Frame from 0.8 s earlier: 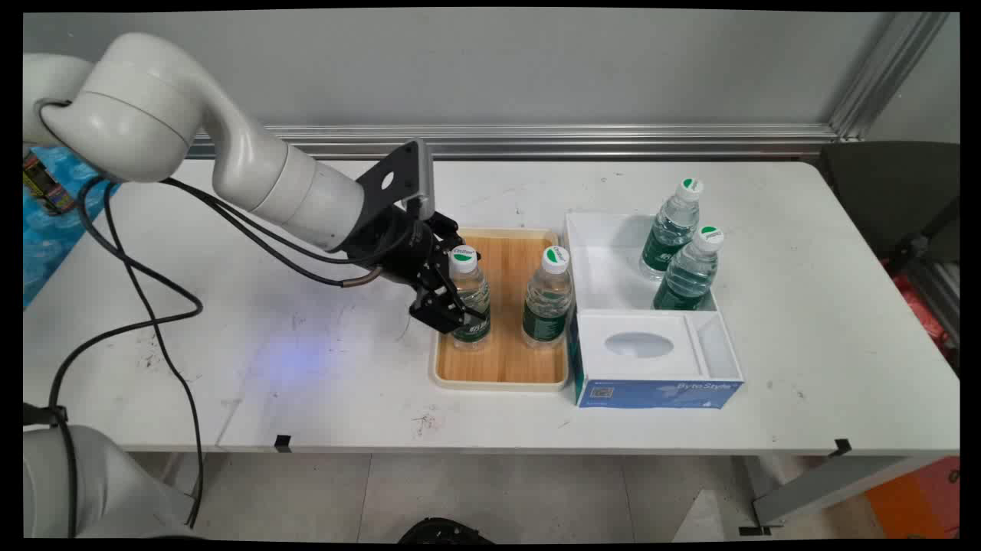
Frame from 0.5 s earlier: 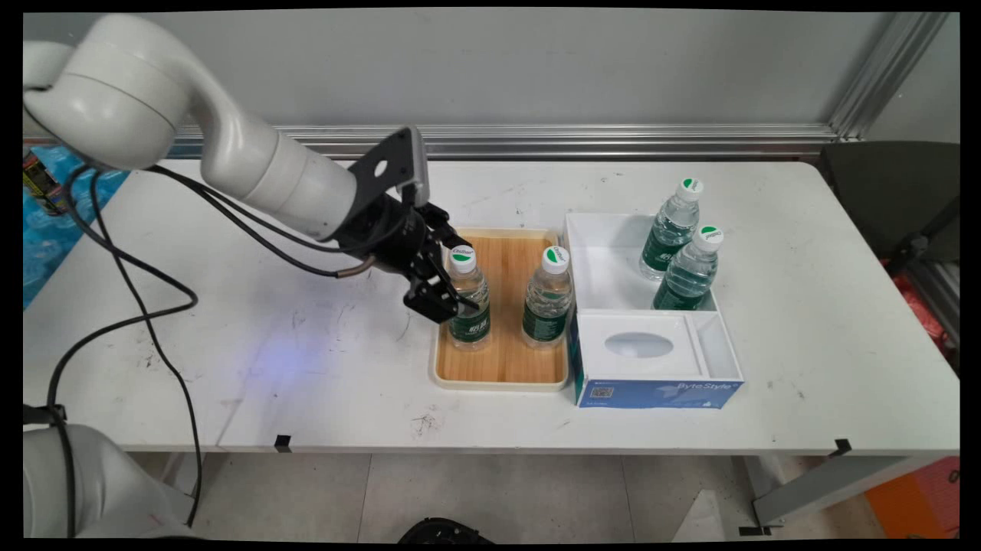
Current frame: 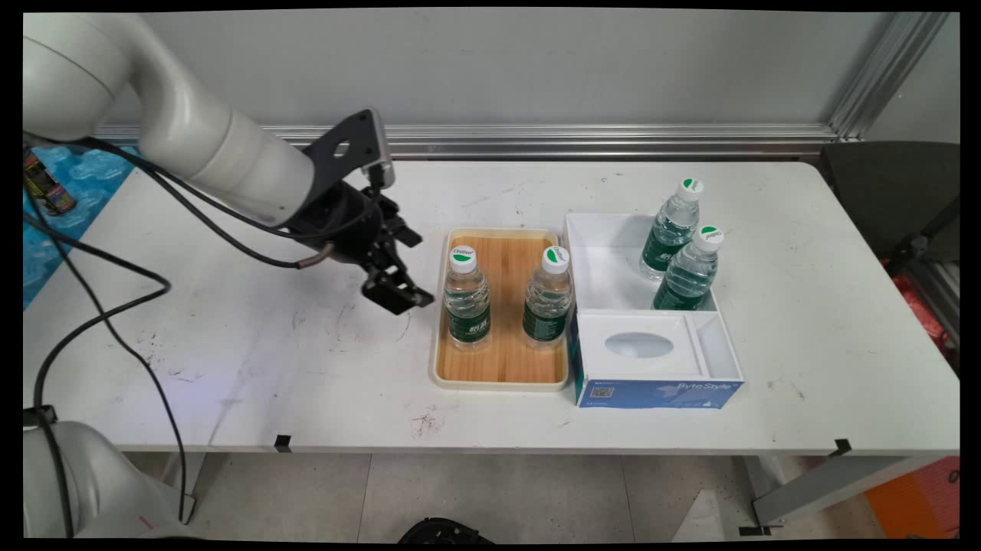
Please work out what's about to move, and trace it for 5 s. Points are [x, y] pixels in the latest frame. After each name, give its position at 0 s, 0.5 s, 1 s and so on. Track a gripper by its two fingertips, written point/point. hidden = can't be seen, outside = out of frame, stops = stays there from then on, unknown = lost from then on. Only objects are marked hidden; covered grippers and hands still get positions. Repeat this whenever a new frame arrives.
black robot gripper: [431, 300]/[420, 240] [415, 272]/[401, 214] [398, 245]/[382, 188] [459, 203]/[439, 147] [574, 179]/[553, 132] [655, 211]/[635, 165] [681, 236]/[662, 190] [708, 260]/[690, 214] [714, 275]/[696, 227] [718, 288]/[701, 240] [711, 285]/[700, 256]

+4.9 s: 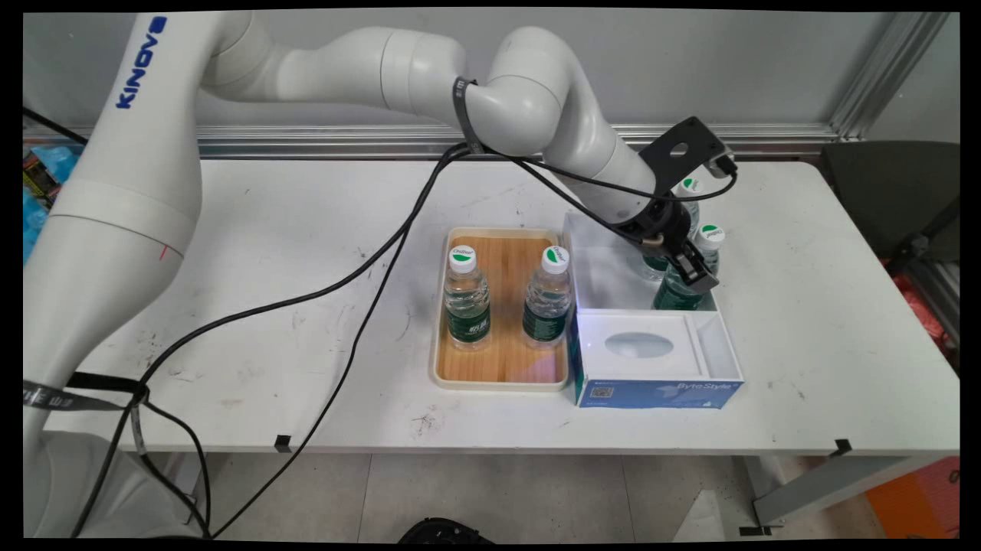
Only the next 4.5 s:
water bottle with green label: [688, 277] [686, 278] [680, 254] [623, 216] [567, 193] [527, 187] [519, 194] [526, 203] [534, 213] [538, 219]
black robot gripper: [711, 285]/[701, 256] [709, 286]/[698, 257] [704, 260]/[694, 232] [648, 222]/[637, 194] [590, 199]/[581, 171] [549, 191]/[542, 164] [539, 197]/[533, 171] [545, 206]/[539, 180] [552, 216]/[546, 190] [555, 222]/[549, 196]

